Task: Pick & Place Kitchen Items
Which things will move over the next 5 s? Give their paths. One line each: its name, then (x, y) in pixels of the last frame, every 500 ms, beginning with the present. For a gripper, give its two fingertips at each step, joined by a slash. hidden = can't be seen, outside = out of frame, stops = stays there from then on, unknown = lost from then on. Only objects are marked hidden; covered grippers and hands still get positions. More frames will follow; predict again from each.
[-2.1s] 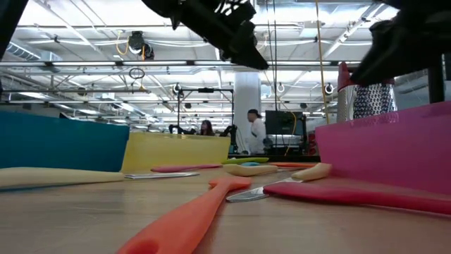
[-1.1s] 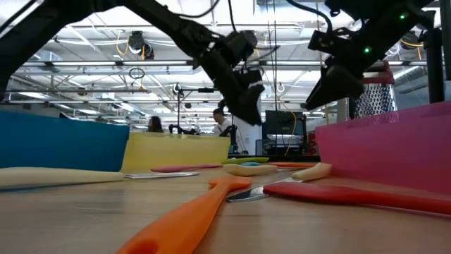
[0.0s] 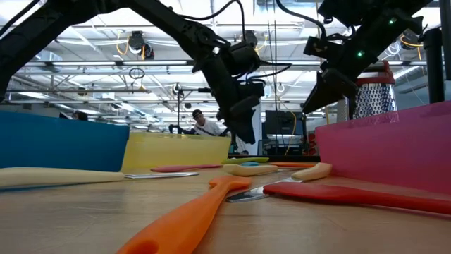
green silicone utensil: (245, 161) (245, 161) (245, 161) (245, 161) (245, 161) (245, 161) (245, 161) (267, 137) (289, 112) (318, 94) (379, 100)
robot's left gripper: (249, 141)/(253, 142) (228, 147)/(232, 149) (214, 131)/(219, 134) (195, 64)/(202, 64) (167, 61)/(174, 62) (161, 70)/(167, 72) stops
robot's right gripper: (304, 110)/(305, 105) (299, 106)/(301, 102) (271, 101)/(269, 100) (257, 122)/(257, 119) (243, 145)/(243, 143) (249, 156)/(248, 153) (249, 167)/(245, 163) (257, 169)/(256, 169) (258, 124)/(258, 124) (313, 97)/(312, 99) (374, 100)/(374, 103)

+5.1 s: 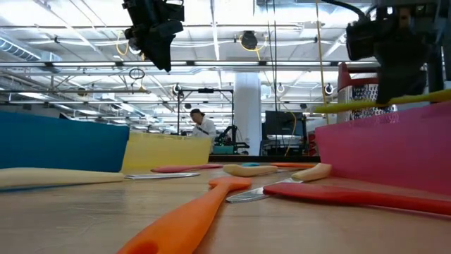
robot's left gripper: (164, 70)/(171, 71) (169, 68)/(176, 69) (184, 60)/(191, 60) (184, 61)/(191, 61) (186, 62)/(193, 60) (181, 49)/(188, 42) (163, 23)/(170, 7) (155, 45)/(155, 30) (111, 141)/(111, 138) (101, 172)/(101, 176) (94, 171)/(92, 176)
robot's right gripper: (379, 101)/(380, 104) (435, 131)/(437, 134) (441, 160)/(445, 162) (436, 149)/(442, 154) (385, 81)/(382, 93) (328, 66)/(325, 67) (291, 62)/(291, 60) (288, 75)/(289, 75) (291, 69)/(292, 71) stops

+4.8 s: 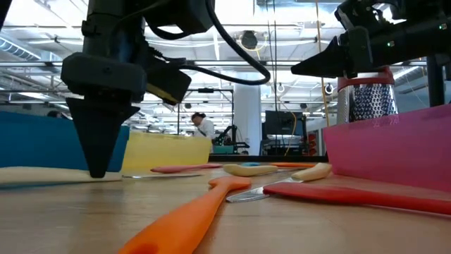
cream-handled knife: (81, 176) (90, 176) (91, 178) (83, 179) (81, 180) (123, 142) (142, 154) (144, 171) (143, 171) (139, 170) (135, 170)
robot's left gripper: (95, 167)/(93, 172) (111, 173)/(111, 174) (111, 174)/(110, 174) (54, 174)/(37, 180) (53, 192)/(47, 194) (112, 132)/(108, 136) (141, 91)/(139, 94) (168, 107)/(168, 107) (132, 157)/(131, 158) (128, 164)/(127, 167) (140, 161)/(140, 164)
robot's right gripper: (291, 69)/(292, 71) (290, 66)/(292, 68) (290, 65)/(291, 67) (290, 65)/(292, 68) (290, 64)/(291, 67) (290, 64)/(291, 67) (290, 64)/(291, 67) (292, 58)/(290, 62) stops

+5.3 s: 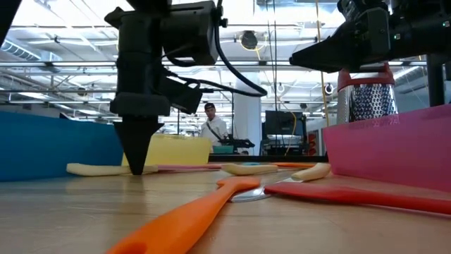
cream-handled knife: (133, 169) (146, 146) (159, 123) (168, 109) (165, 129) hidden hidden hidden hidden hidden hidden
robot's left gripper: (133, 175)/(134, 177) (145, 176)/(146, 177) (181, 137)/(182, 138) (175, 108)/(176, 110) (161, 127)/(163, 129) (142, 153)/(144, 155) (147, 155)/(151, 158) (149, 133)/(152, 137) (168, 106)/(171, 110) (156, 64)/(158, 68) (162, 52)/(167, 52)
robot's right gripper: (292, 57)/(290, 60) (292, 57)/(290, 60) (292, 56)/(289, 60) (292, 57)/(290, 61) (292, 58)/(290, 61) (292, 60)/(290, 63) (292, 60)/(290, 64) (292, 60)/(290, 64) (292, 61)/(290, 64) (293, 62)/(291, 68) (296, 76)/(294, 82)

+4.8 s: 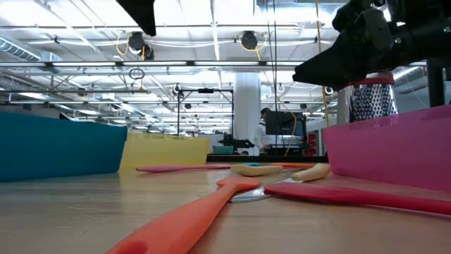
cream-handled knife: (262, 170) (262, 170) (262, 170) (262, 170) (262, 170) (265, 169) (270, 167) (269, 161) (244, 139) (220, 117) (200, 99)
robot's left gripper: (151, 36)/(155, 38) (212, 70)/(217, 65) (233, 72)/(237, 64) (235, 115)/(241, 110) (253, 144)/(261, 141) (246, 153)/(255, 151) (241, 158)/(250, 157) (232, 181)/(241, 182) (237, 180)/(243, 181) (211, 143)/(215, 143) (159, 98)/(162, 99)
robot's right gripper: (295, 70)/(293, 77) (296, 76)/(294, 82) (296, 76)/(294, 82) (296, 74)/(293, 78) (293, 64)/(290, 65) (292, 61)/(289, 60) (292, 59)/(289, 59) (292, 59)/(289, 59) (288, 64)/(287, 65) stops

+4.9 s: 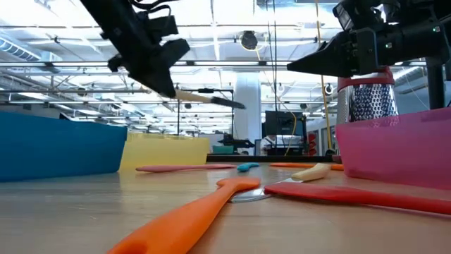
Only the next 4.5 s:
cream-handled knife: (286, 182) (286, 182) (286, 182) (286, 182) (286, 182) (286, 182) (286, 182) (285, 182) (282, 164) (277, 122)
orange silicone spatula: (185, 220) (185, 220) (185, 220) (185, 220) (185, 220) (185, 220) (177, 220) (168, 220) (159, 214) (151, 198)
robot's left gripper: (171, 96)/(174, 96) (122, 129)/(126, 131) (116, 137)/(120, 139) (144, 138)/(148, 139) (144, 139)/(148, 140) (148, 137)/(154, 140) (154, 135)/(160, 137) (157, 134)/(164, 136) (162, 134)/(168, 135) (201, 108)/(207, 106)
robot's right gripper: (289, 66)/(287, 66) (289, 67)/(287, 67) (289, 67)/(287, 67) (289, 66)/(288, 68) (300, 53)/(291, 58) (284, 57)/(275, 62) (321, 148)/(303, 147) (328, 182)/(306, 178) (317, 179)/(309, 177) (306, 133)/(299, 131)

